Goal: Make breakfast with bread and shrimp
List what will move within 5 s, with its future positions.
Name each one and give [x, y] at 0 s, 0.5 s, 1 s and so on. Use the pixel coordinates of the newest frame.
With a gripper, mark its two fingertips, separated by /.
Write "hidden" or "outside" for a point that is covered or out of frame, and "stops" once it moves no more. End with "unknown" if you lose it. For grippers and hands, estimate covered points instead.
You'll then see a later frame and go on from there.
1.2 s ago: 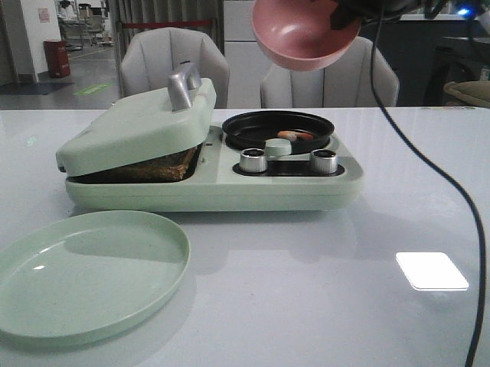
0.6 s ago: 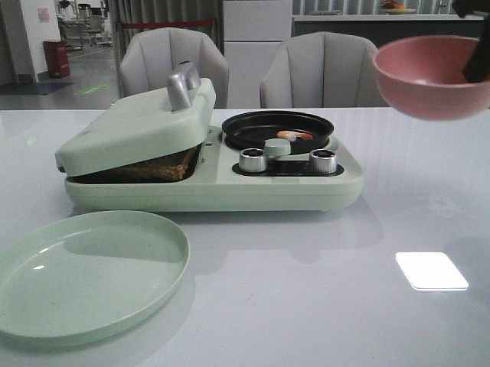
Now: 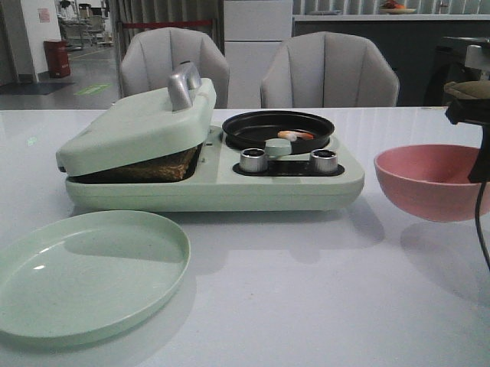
pink bowl: [438, 182] [445, 203] stops
robot's right gripper: [478, 183]/outside [472, 183]/outside [479, 12]/outside outside outside outside outside outside stops

